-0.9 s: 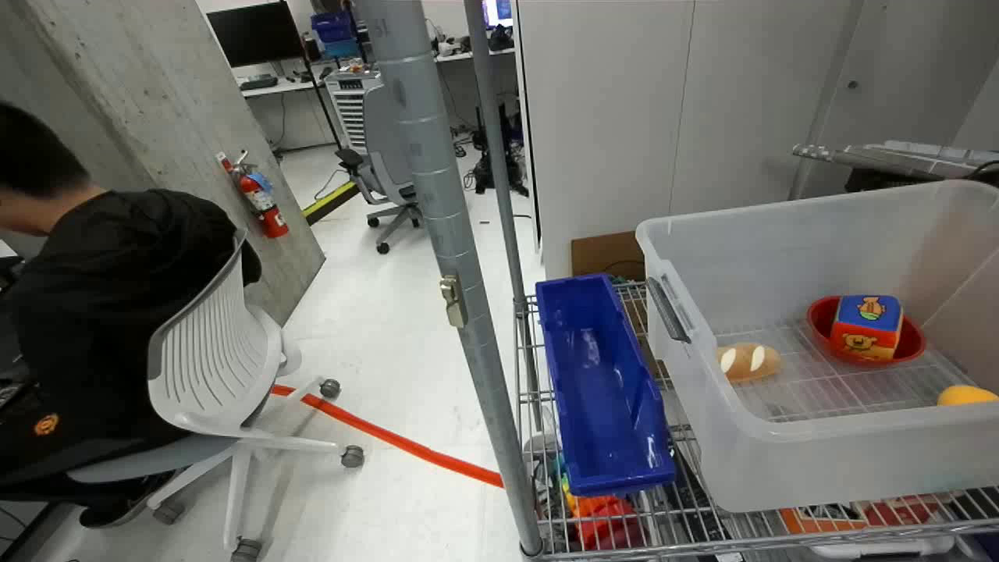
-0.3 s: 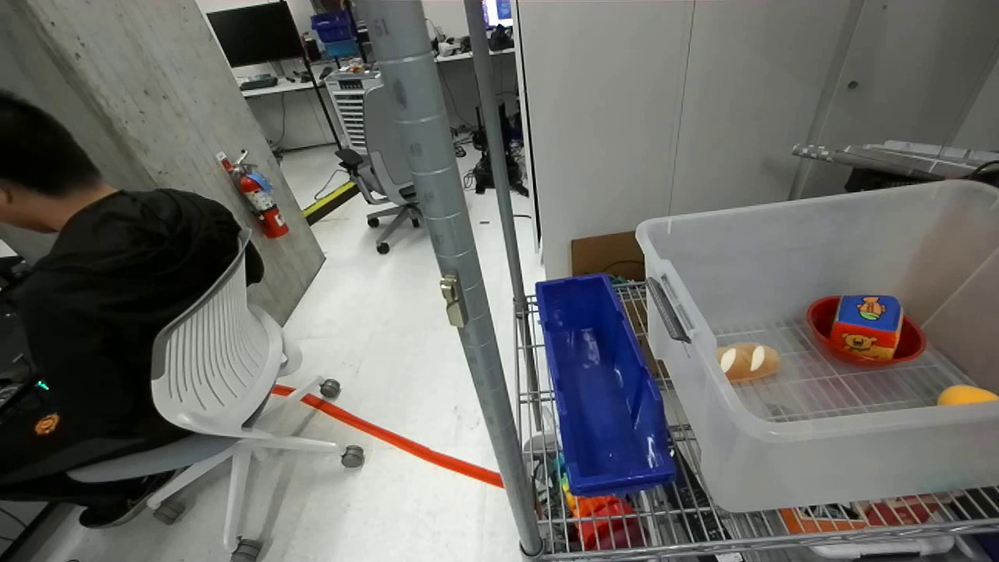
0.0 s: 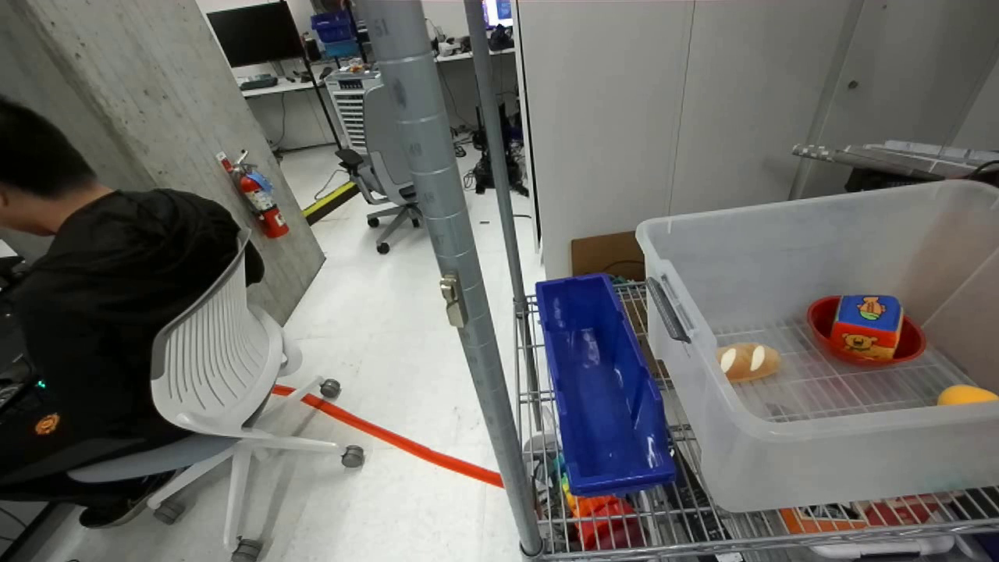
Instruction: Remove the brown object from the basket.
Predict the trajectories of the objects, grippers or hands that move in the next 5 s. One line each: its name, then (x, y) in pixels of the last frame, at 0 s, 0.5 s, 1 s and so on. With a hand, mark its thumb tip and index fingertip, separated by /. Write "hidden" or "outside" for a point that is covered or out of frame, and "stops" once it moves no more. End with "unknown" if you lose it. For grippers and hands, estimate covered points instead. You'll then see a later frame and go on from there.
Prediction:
white office chair: (215, 397) (243, 388) (478, 373) (568, 368) (568, 368) (568, 368) (568, 368) (560, 368) (546, 371) stops

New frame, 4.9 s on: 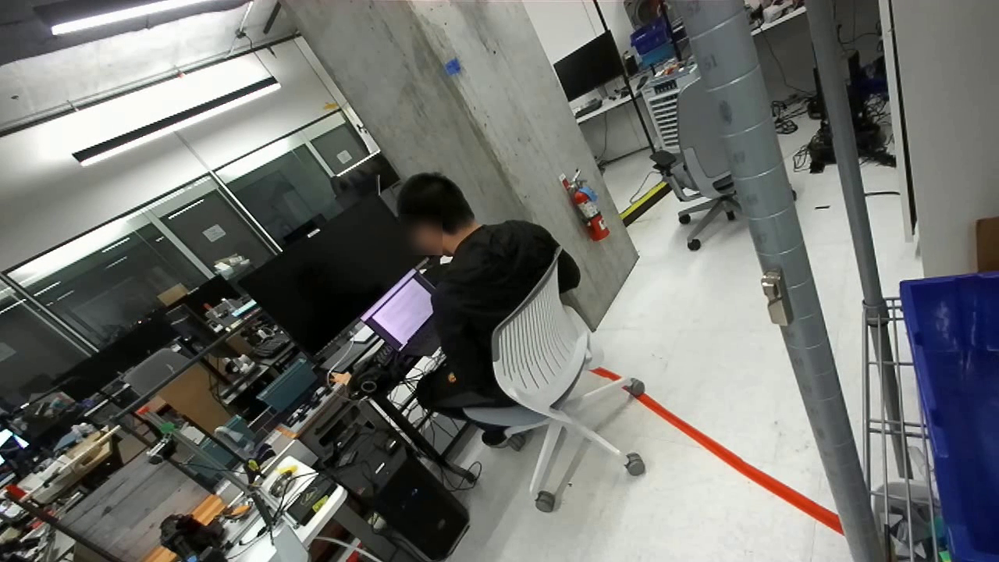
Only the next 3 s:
white office chair: (546, 372) (551, 372) (644, 375) (724, 378) stops
human hand: outside outside outside (589, 330)/(580, 331) (590, 328)/(580, 329) (589, 287)/(581, 282) (587, 264)/(578, 255)

